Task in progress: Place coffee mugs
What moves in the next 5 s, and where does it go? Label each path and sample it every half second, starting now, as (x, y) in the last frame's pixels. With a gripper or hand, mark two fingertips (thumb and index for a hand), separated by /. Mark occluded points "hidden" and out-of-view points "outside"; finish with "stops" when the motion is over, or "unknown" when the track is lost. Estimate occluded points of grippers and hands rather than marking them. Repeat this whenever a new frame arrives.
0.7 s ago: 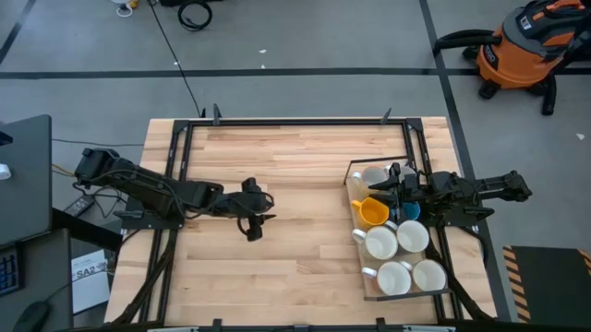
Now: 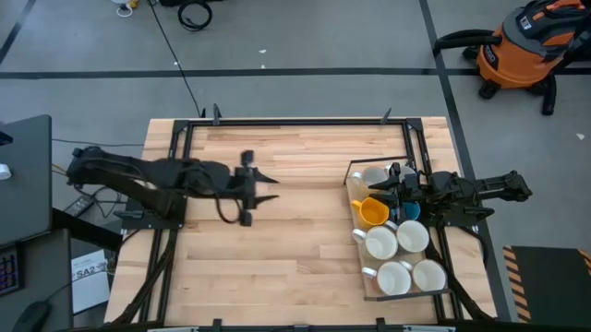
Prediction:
robot's left gripper: (281, 183)/(281, 196) (238, 176)/(238, 188) (227, 188)/(225, 200) (227, 195)/(225, 206) (228, 206)/(224, 217) (229, 200)/(227, 211) (230, 194)/(229, 205) (232, 193)/(230, 204) (233, 193)/(231, 204) stops

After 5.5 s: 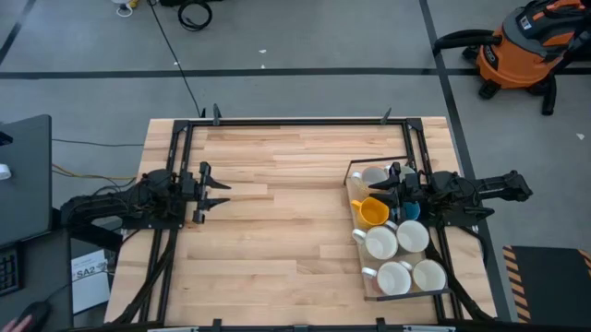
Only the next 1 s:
human hand: (3, 330)/(16, 320) (7, 330)/(24, 314) (11, 330)/(31, 310)

